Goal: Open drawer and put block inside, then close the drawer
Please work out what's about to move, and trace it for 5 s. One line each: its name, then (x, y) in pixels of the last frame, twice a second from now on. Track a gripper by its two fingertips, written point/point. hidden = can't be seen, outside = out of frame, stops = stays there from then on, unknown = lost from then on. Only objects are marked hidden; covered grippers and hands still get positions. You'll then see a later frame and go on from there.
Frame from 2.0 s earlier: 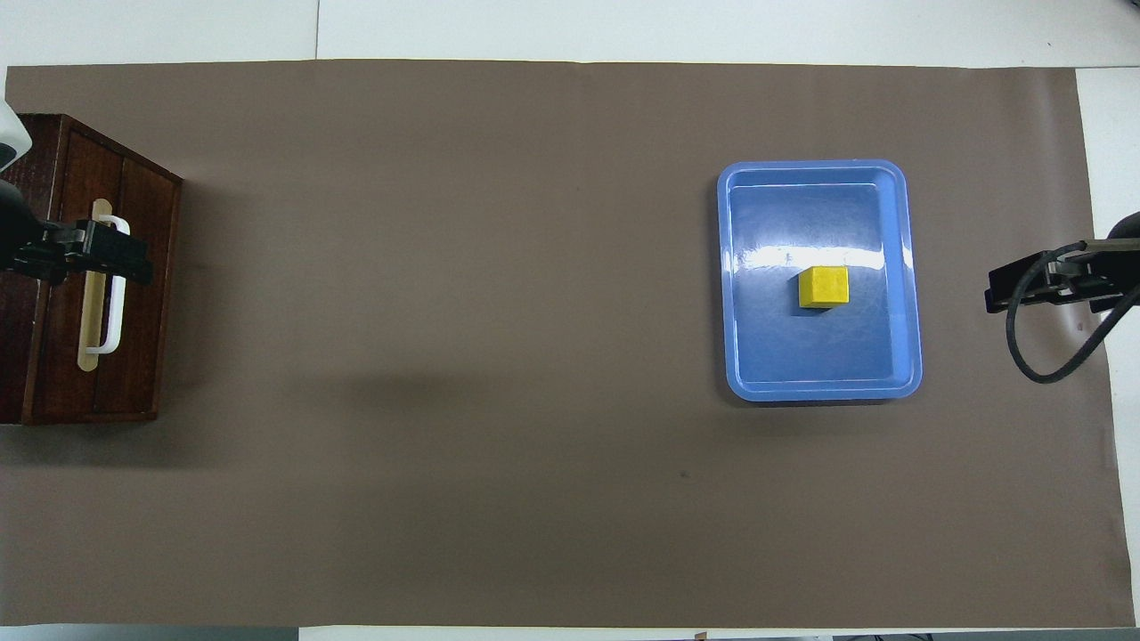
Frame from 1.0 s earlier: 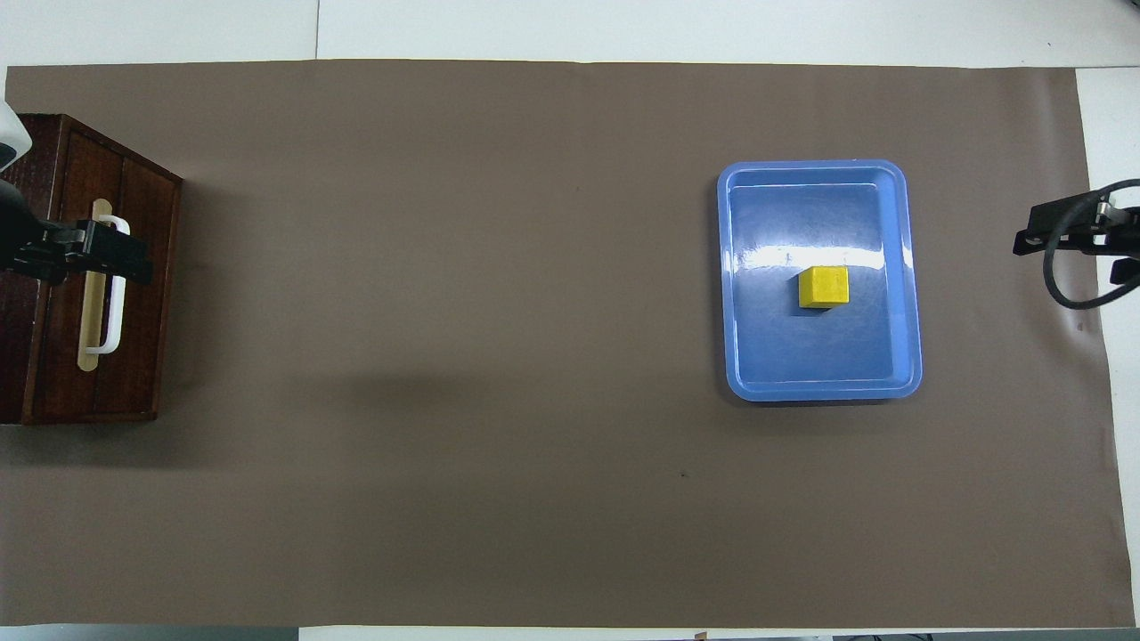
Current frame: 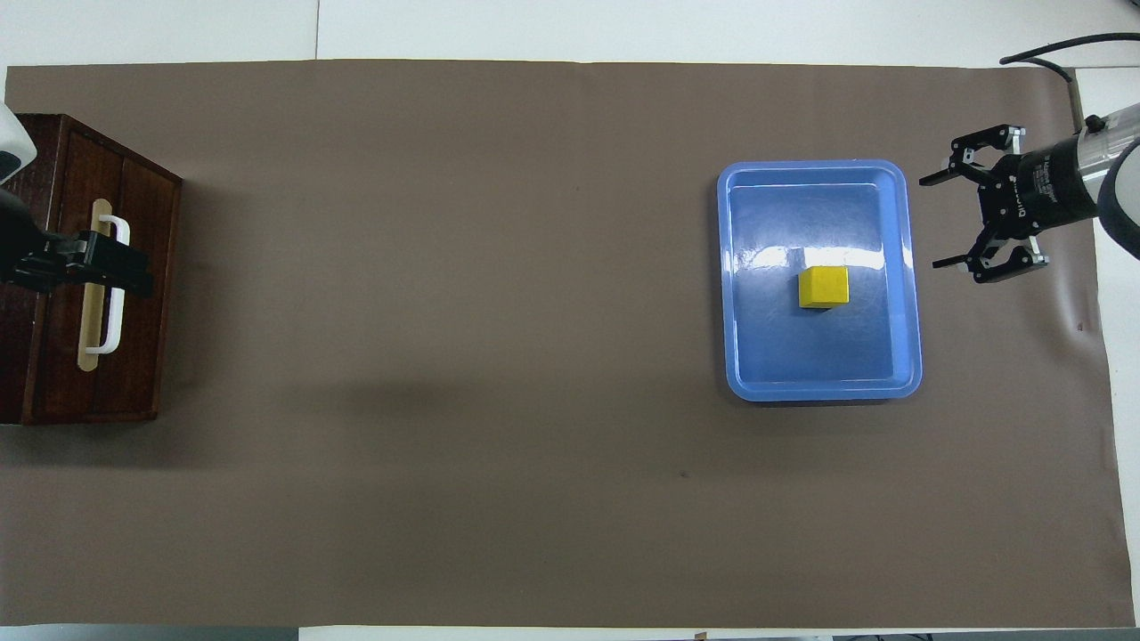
yellow block: (823, 287) (823, 287) (823, 287) (823, 287) (823, 287) (823, 287) (823, 286) (819, 283) (813, 273) (774, 234) (661, 228)
wooden drawer with white handle: (28, 276) (28, 276) (28, 276) (28, 276) (28, 276) (34, 276) (85, 276) (131, 276) stops
robot's left gripper: (144, 282)/(50, 279) (148, 270)/(49, 261) (170, 282)/(79, 262) (186, 284)/(103, 263) (191, 291)/(111, 271) (200, 292)/(123, 272) (255, 287)/(180, 267) (307, 288)/(233, 272) (309, 289)/(234, 275) (291, 262)/(207, 255) (289, 220)/(207, 260)
robot's right gripper: (938, 260)/(925, 184) (915, 305)/(911, 237) (885, 304)/(882, 240) (862, 304)/(861, 242) (849, 309)/(847, 248) (837, 310)/(836, 250) (834, 307)/(833, 255) (825, 300)/(824, 264) (829, 289)/(827, 253) (803, 247)/(800, 207) (671, 247)/(670, 206)

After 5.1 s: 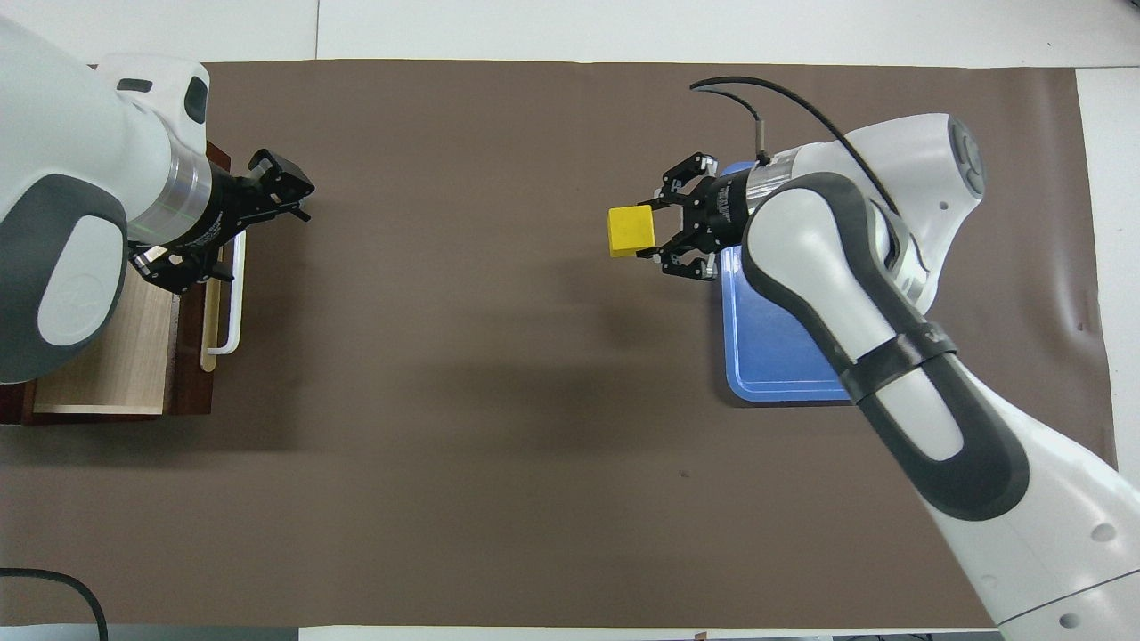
yellow block: (631, 230) (539, 247) (505, 252) (504, 255) (504, 255) (504, 255) (503, 256) (448, 247) (317, 224) (128, 232) (120, 293)
robot's left gripper: (299, 212)/(228, 267) (346, 204)/(332, 285) (452, 217)/(451, 292) (487, 231)/(489, 304) (489, 227)/(496, 297) (489, 236)/(494, 278) (489, 236)/(494, 278) (472, 229)/(478, 271) (303, 204)/(303, 250) (115, 212)/(111, 261) (116, 271)/(112, 314)
robot's right gripper: (642, 251)/(641, 210) (551, 266)/(554, 224) (516, 273)/(519, 231) (516, 278)/(519, 236) (515, 276)/(518, 234) (514, 277)/(516, 236) (514, 277)/(516, 236) (540, 267)/(547, 200) (674, 249)/(668, 175) (901, 267)/(858, 201) (1051, 269)/(965, 250)

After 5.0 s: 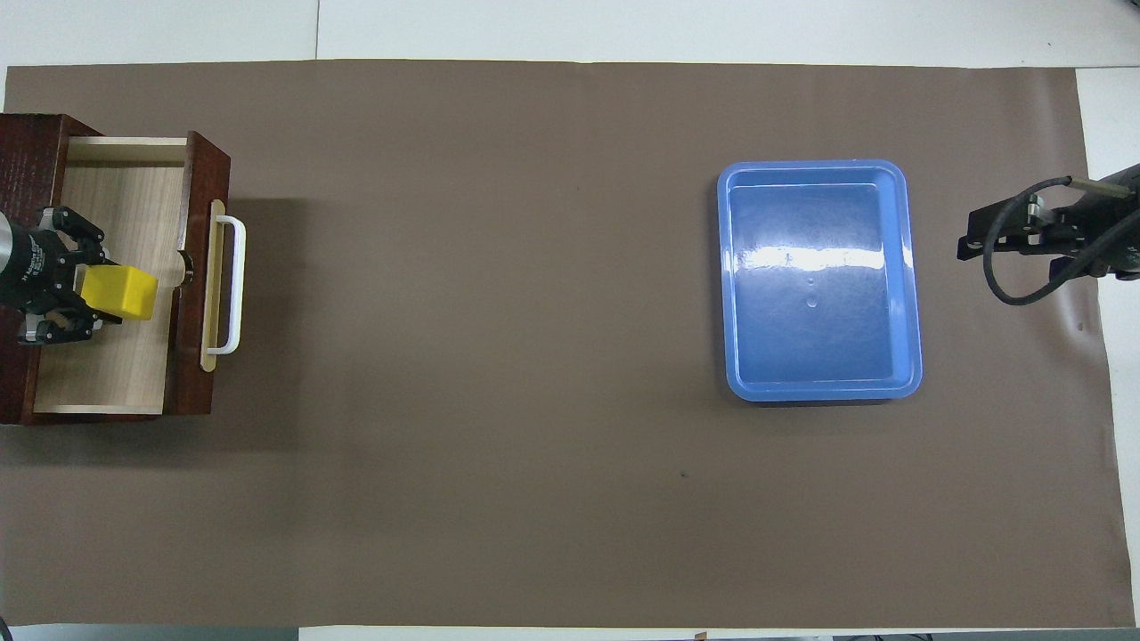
wooden drawer with white handle: (135, 276) (135, 276) (135, 276) (135, 276) (135, 276) (132, 276) (71, 276) (29, 276) stops
robot's left gripper: (116, 269)/(111, 313) (129, 275)/(130, 317) (128, 270)/(131, 318) (147, 221)/(149, 298) (221, 238)/(214, 312) (203, 246)/(196, 319) (131, 243)/(128, 317) (74, 248)/(67, 322) (90, 230)/(67, 309) (103, 241)/(29, 308) (118, 288)/(21, 310)
robot's right gripper: (1050, 270)/(963, 249) (1059, 268)/(970, 257) (1058, 294)/(968, 294) (1077, 256)/(985, 267) (1075, 255)/(983, 265) (1088, 286)/(996, 292) (1079, 286)/(987, 293) (1076, 286)/(985, 293) (1062, 287)/(970, 292) stops

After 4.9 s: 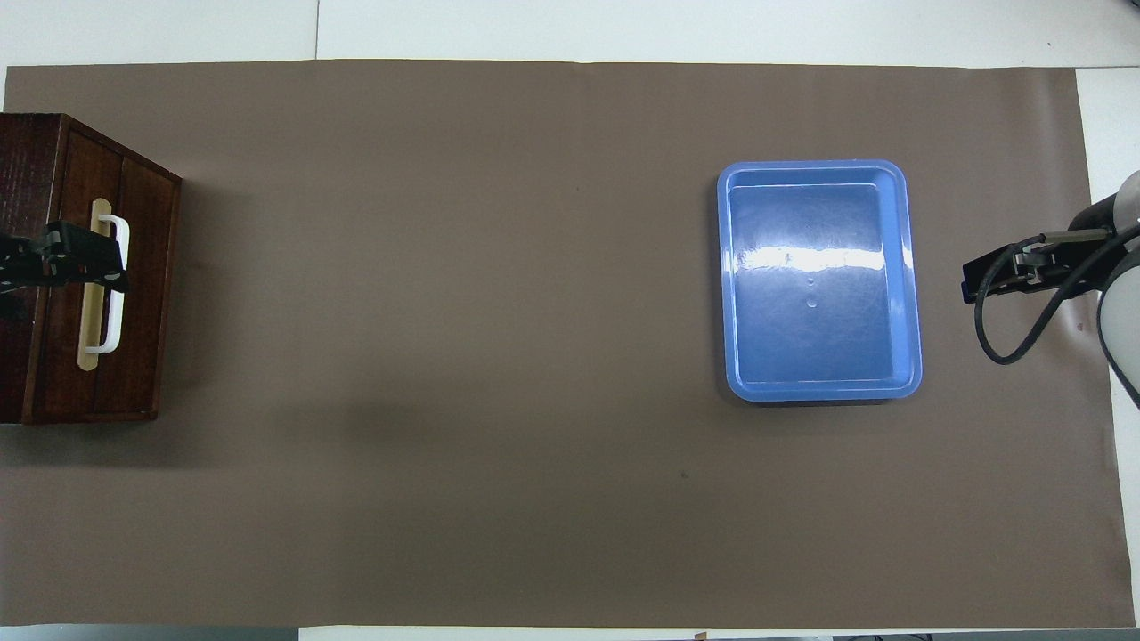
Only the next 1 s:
robot's left gripper: (119, 279)/(23, 306) (144, 307)/(47, 319) (136, 310)/(41, 312)

